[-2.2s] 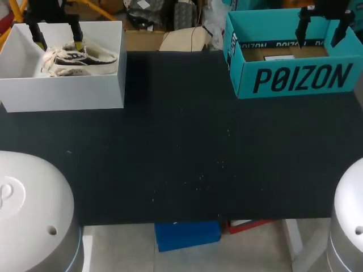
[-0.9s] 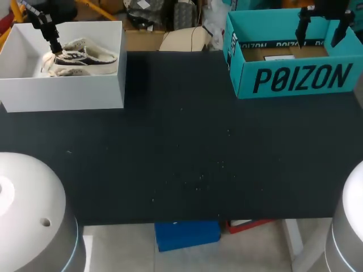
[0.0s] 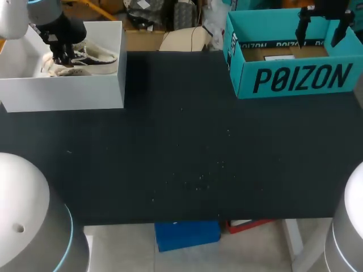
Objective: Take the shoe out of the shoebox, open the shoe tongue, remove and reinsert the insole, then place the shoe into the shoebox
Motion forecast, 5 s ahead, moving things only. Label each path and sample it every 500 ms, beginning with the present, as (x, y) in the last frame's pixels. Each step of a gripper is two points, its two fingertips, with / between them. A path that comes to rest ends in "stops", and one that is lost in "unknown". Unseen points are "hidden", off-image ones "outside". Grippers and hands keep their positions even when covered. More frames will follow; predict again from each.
black and white canvas sneaker: (77, 81) (77, 81) (77, 81) (74, 68) (81, 47) (113, 45) (159, 79) (179, 110) (179, 123) (179, 131) (179, 131)
white insole with blue underside: hidden hidden hidden hidden hidden hidden hidden (181, 114) (181, 126) (181, 134) (181, 134)
robot's left gripper: (73, 58)/(72, 66) (80, 68)/(79, 75) (82, 78)/(81, 83) (78, 70)/(78, 71) (74, 39)/(73, 39) (110, 30)/(110, 31) (163, 71)/(163, 72) (181, 101)/(180, 102) (179, 118)/(179, 119) (186, 108)/(184, 119) (173, 91)/(169, 115)

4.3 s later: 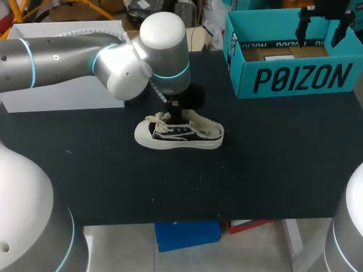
robot's left gripper: (182, 117)/(181, 122) (182, 93)/(179, 116) (152, 91)/(147, 114) (140, 92)/(133, 115) stops
robot's right gripper: (301, 46)/(330, 46) (301, 47)/(330, 46) (301, 47)/(330, 46) (301, 47)/(330, 46) (301, 47)/(330, 46) (301, 47)/(330, 46) (277, 60)/(303, 54) (262, 80)/(278, 67) (270, 83)/(270, 68) (261, 87)/(253, 64) (249, 105)/(244, 82)

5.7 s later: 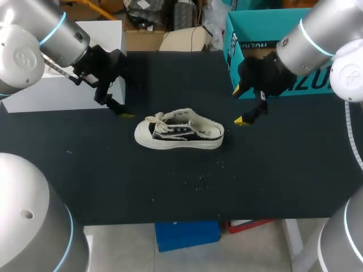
robot's left gripper: (140, 92)/(133, 115) (140, 92)/(133, 115) (140, 92)/(133, 115) (140, 92)/(133, 115) (140, 92)/(133, 115) (140, 92)/(133, 115) (140, 92)/(133, 115) (144, 91)/(143, 113) (151, 91)/(154, 113) (146, 92)/(162, 109) (140, 95)/(166, 105)
robot's right gripper: (237, 123)/(235, 99) (226, 133)/(225, 110) (220, 140)/(220, 118) (215, 141)/(217, 120) (208, 145)/(211, 125) (206, 148)/(208, 128) stops

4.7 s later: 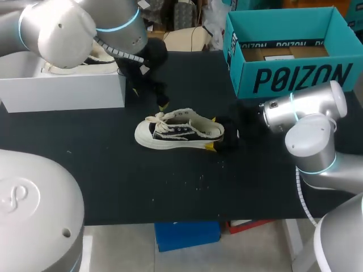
robot's left gripper: (143, 93)/(163, 107) (148, 100)/(177, 105) (161, 111)/(190, 111) (166, 114)/(194, 119) (165, 121)/(190, 130) (170, 121)/(179, 125) (179, 121)/(179, 122) (162, 118)/(163, 118) (138, 119)/(150, 122) (119, 121)/(145, 127) (121, 119)/(148, 125)

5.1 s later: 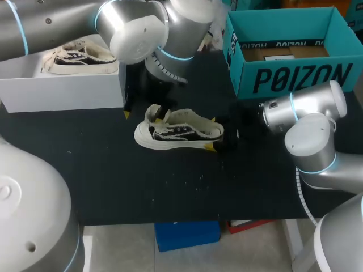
robot's left gripper: (126, 116)/(151, 122) (162, 110)/(166, 112) (168, 111)/(168, 111) (179, 115)/(179, 115) (179, 120)/(179, 120) (182, 120)/(182, 120) (185, 126)/(185, 126) (189, 137)/(189, 137) (190, 143)/(190, 143) (192, 141)/(191, 143) (188, 137)/(185, 145)

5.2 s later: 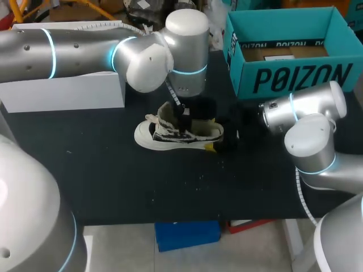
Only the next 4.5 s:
robot's left gripper: (187, 136)/(185, 143) (186, 135)/(185, 144) (186, 127)/(184, 136) (186, 127)/(185, 134) (187, 130)/(186, 135) (185, 126)/(184, 129) (185, 125)/(185, 125) (187, 131)/(186, 133) (188, 134)/(184, 142) (187, 138)/(187, 138)

